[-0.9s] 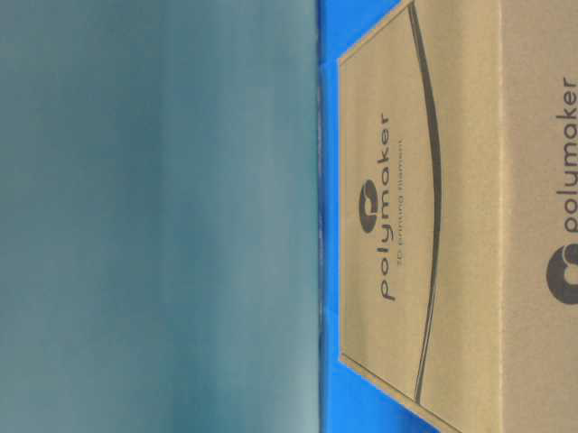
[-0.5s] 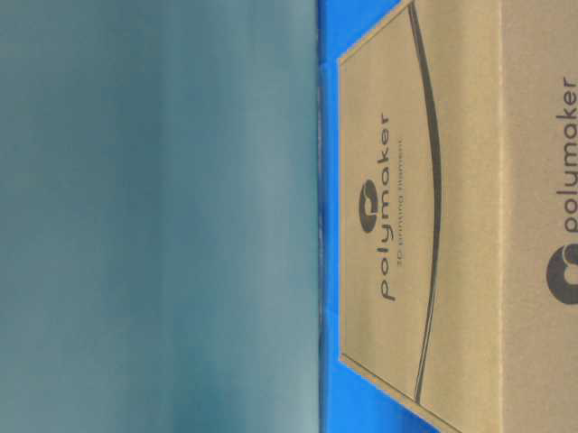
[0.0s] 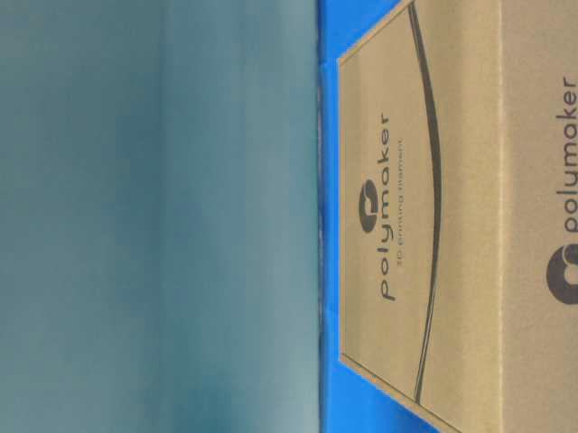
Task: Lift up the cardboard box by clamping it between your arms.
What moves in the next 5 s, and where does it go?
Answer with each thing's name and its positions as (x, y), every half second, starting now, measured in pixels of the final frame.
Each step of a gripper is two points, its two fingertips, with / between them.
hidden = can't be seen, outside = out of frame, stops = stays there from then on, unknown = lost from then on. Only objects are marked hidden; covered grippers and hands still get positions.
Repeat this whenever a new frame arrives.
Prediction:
brown Polymaker cardboard box: (470, 215) (470, 215) (470, 215) (470, 215) (470, 215) (471, 219) (449, 216) (274, 215) (107, 205) (17, 197) (36, 198)
left gripper: outside outside outside outside (433, 411)/(438, 420) (430, 399)/(436, 408) (394, 394)/(400, 404) (221, 396)/(225, 413) outside outside outside
right gripper: outside outside outside outside (436, 7)/(441, 3) (438, 28)/(445, 18) (410, 31)/(418, 20) (257, 22)/(263, 11) outside outside outside

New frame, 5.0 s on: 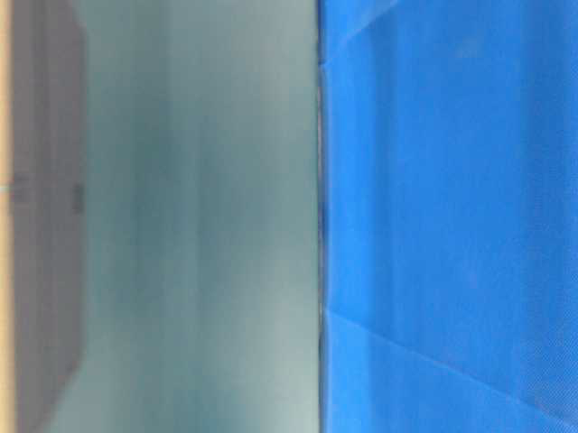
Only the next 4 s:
brown Polymaker cardboard box: (36, 198) (216, 204) (404, 209) (442, 213) (465, 216) stops
left gripper: outside (185, 379)/(188, 406) (345, 382)/(361, 406) (391, 391)/(407, 415) (421, 397)/(435, 418) (423, 398)/(435, 416) (421, 401)/(432, 417) outside outside
right gripper: outside (203, 11)/(208, 2) (350, 14)/(357, 4) (401, 22)/(409, 10) (434, 28)/(441, 16) (431, 29)/(438, 16) (421, 25)/(428, 13) outside outside

